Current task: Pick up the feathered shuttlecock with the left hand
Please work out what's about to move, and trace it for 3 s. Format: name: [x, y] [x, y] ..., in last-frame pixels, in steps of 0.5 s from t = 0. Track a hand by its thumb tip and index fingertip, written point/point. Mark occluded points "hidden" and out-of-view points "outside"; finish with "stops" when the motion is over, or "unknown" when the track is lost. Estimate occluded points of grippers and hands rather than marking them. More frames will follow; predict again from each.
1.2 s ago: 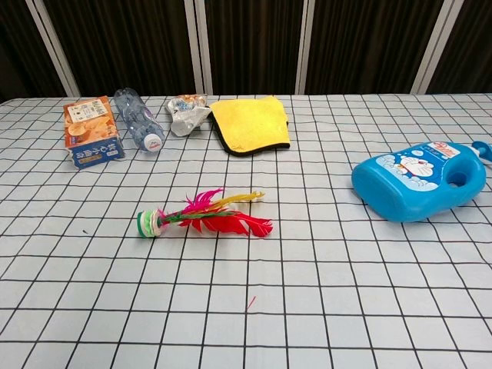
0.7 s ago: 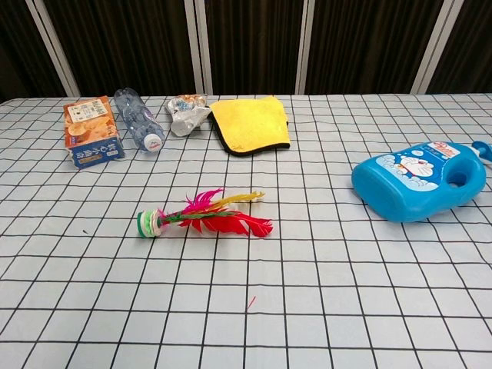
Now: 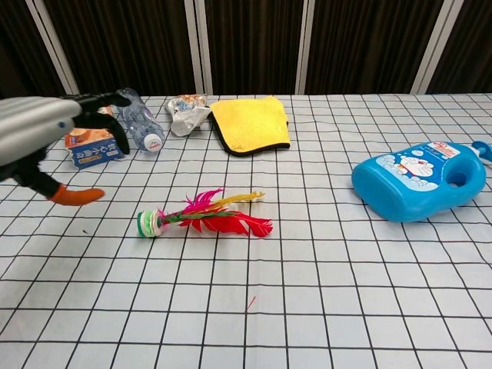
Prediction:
colorful feathered shuttlecock: [204, 217] [204, 217] [204, 217] [204, 217] [204, 217] [208, 203] [168, 177]
left robot hand: [103, 193]/[126, 152] [193, 215]/[209, 181] [216, 223]/[228, 196] [223, 220]/[228, 205] [223, 216]/[224, 211] [210, 183]/[210, 178] [145, 170]/[147, 165]

